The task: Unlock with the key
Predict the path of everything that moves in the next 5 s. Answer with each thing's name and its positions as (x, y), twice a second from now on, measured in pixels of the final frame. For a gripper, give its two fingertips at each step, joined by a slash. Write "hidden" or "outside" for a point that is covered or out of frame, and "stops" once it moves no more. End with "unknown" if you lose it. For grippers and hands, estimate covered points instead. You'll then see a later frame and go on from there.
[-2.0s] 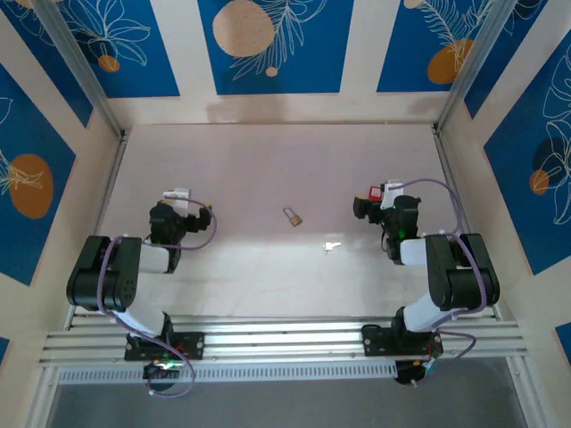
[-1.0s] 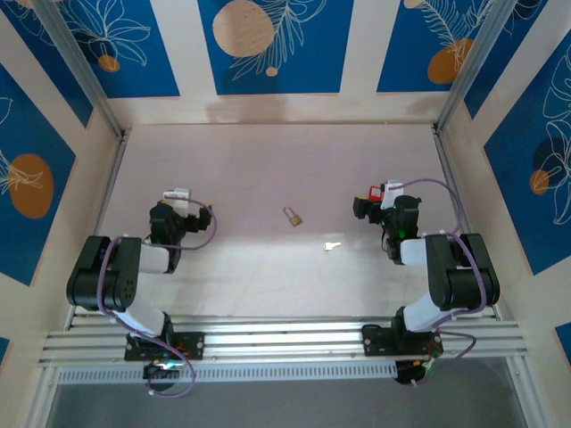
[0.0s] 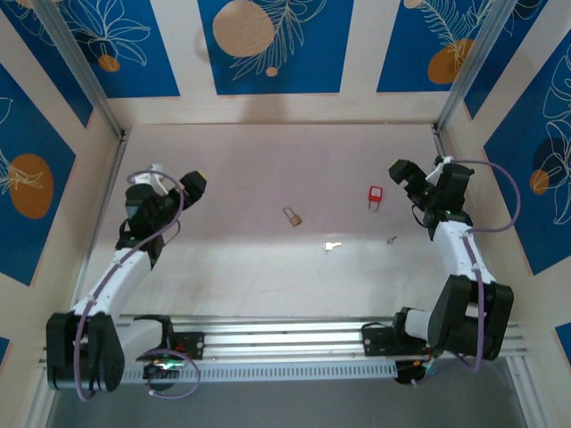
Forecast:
red padlock: (375, 198) (375, 198) (375, 198) (370, 197) (357, 201) (352, 203) (347, 205) (340, 205) stops
robot's left gripper: (182, 188)/(200, 174) (197, 200)/(211, 184) (201, 202)/(218, 188) (204, 203)/(220, 189) (205, 202)/(222, 189) (209, 203)/(226, 190) stops
robot's right gripper: (393, 166)/(410, 183) (371, 181)/(388, 190) (369, 197)/(386, 202) (366, 192)/(379, 195) (353, 196)/(364, 197) (352, 194)/(366, 198) (346, 202)/(359, 206) (336, 201)/(350, 203) (331, 202)/(345, 204) (335, 205)/(347, 202) (335, 211)/(346, 203)

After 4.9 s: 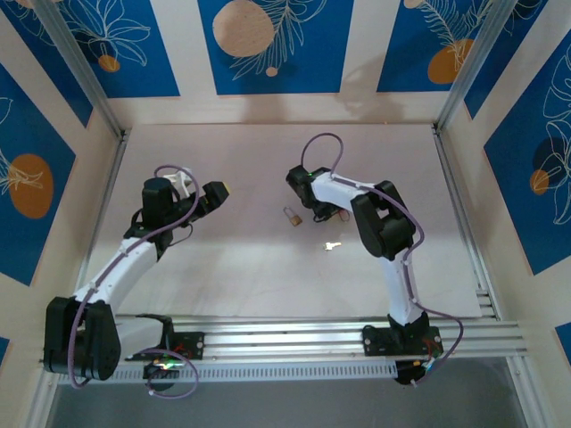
robot's left gripper: (211, 201)/(228, 189) (209, 200)/(227, 189) (215, 202)/(233, 193) (218, 205)/(237, 195) stops
robot's right gripper: (336, 210)/(347, 203) (331, 215)/(340, 209) (341, 219)/(360, 216) (337, 227)/(352, 224) (341, 224)/(350, 222) (337, 220)/(347, 218) (337, 216)/(347, 214) (338, 208)/(348, 206) (338, 195)/(349, 193) (340, 194)/(351, 192) (329, 198)/(344, 197)

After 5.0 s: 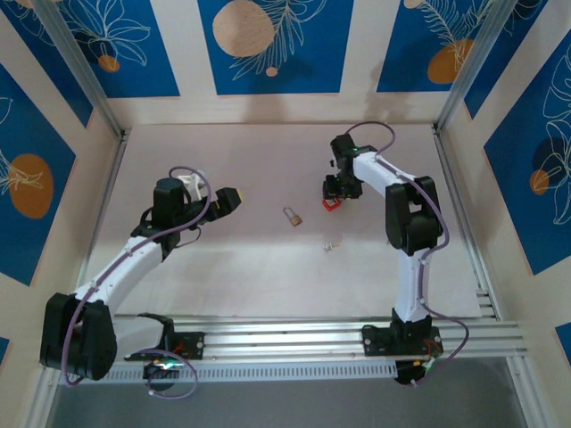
red padlock: (335, 201) (319, 210) (310, 215) stops
silver key: (332, 245) (332, 245) (332, 245) hidden hidden hidden hidden hidden hidden (299, 217) (297, 216)
robot's left gripper: (222, 205)/(241, 196) (222, 204)/(241, 196) (231, 207)/(250, 200) (240, 217)/(261, 217) (248, 226)/(269, 225) (249, 221)/(271, 222) (250, 208)/(271, 217) (264, 210)/(286, 232) (284, 202)/(303, 225) (290, 206)/(307, 226) (291, 205)/(303, 218)
robot's right gripper: (329, 198)/(344, 197) (304, 209)/(316, 206) (314, 202)/(325, 200) (324, 249)/(333, 248) (324, 250)/(330, 250) (329, 246)/(330, 245) (325, 227)/(326, 227) (314, 209)/(315, 209) (305, 206)/(306, 206) (298, 206)/(299, 206) (298, 211)/(298, 211)

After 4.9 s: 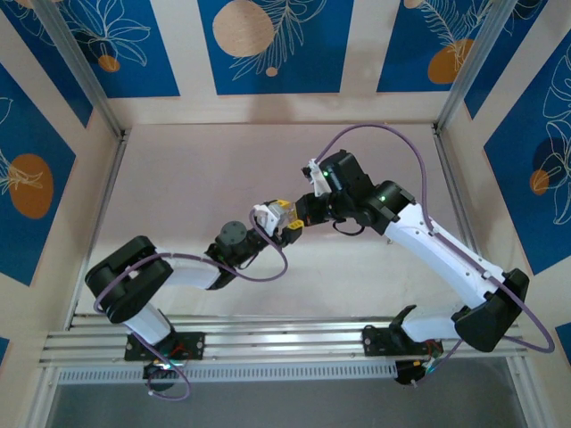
silver key: (297, 217) (298, 216) (298, 215) (305, 218) (307, 227) (306, 230) (304, 231) (303, 232) (316, 218) (332, 218) (344, 220)
robot's left gripper: (290, 205)/(303, 219) (294, 209)/(301, 216) (300, 217)/(300, 217) (306, 224)/(306, 224) (309, 239)/(309, 239) (307, 240)/(307, 240) (306, 241)/(306, 241) (305, 231)/(309, 243) (282, 209)/(301, 228) (295, 187)/(311, 197) (307, 200)/(322, 205)
robot's right gripper: (297, 210)/(298, 210) (298, 214)/(299, 214) (302, 213)/(302, 213) (315, 207)/(329, 205) (306, 214)/(311, 208) (301, 226)/(304, 221) (300, 225)/(301, 223) (299, 224)/(300, 223) (318, 204)/(319, 204) (335, 206)/(335, 206) (351, 214)/(352, 214)

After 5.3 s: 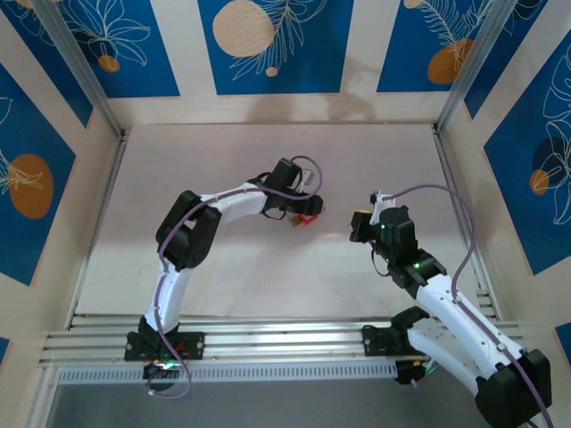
red padlock: (310, 215) (310, 215) hidden hidden hidden (326, 225) (325, 229) stops
silver key: (352, 222) (357, 220) (365, 218) (367, 217) (369, 217) (371, 217) (373, 217) (376, 216) stops
brass padlock: (293, 217) (293, 217) hidden hidden hidden (302, 225) (302, 225) (302, 225) (302, 225) hidden hidden
robot's left gripper: (304, 205)/(320, 208) (304, 212)/(321, 215) (318, 228)/(336, 232) (328, 227)/(347, 233) (330, 206)/(348, 216) (325, 217)/(342, 227) (325, 229)/(343, 239) (324, 220)/(339, 234) (326, 229)/(337, 243) stops
robot's right gripper: (356, 212)/(357, 212) (363, 209)/(363, 209) (371, 207)/(372, 207) (378, 207)/(379, 207) (378, 208)/(379, 208) (378, 208)/(379, 208) (379, 208)/(380, 208) (387, 207)/(387, 207) stops

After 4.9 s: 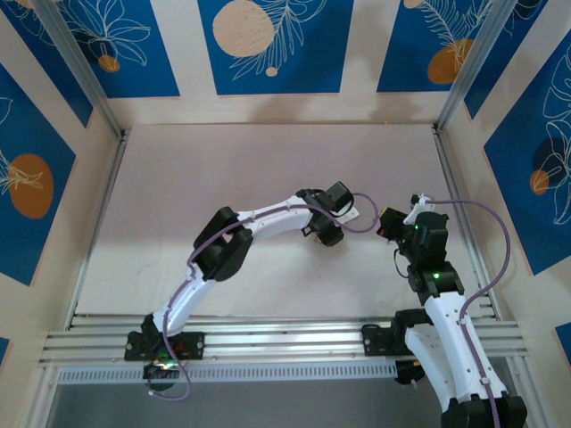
red padlock: (326, 232) (335, 229) (335, 226) (335, 224) (336, 229) stops
silver key: (379, 216) (380, 215) (364, 217) (356, 214) (356, 211) (353, 216) (352, 219) stops
robot's left gripper: (329, 231)/(335, 240) (330, 227)/(336, 235) (332, 221)/(338, 230) (333, 219)/(339, 229) (334, 226)/(339, 236) (337, 227)/(342, 238) stops
robot's right gripper: (387, 209)/(388, 209) (388, 208)/(388, 208) (372, 208)/(373, 209) (362, 206)/(362, 206) (365, 202)/(366, 202) (361, 209)/(361, 209) (359, 213)/(359, 213) stops

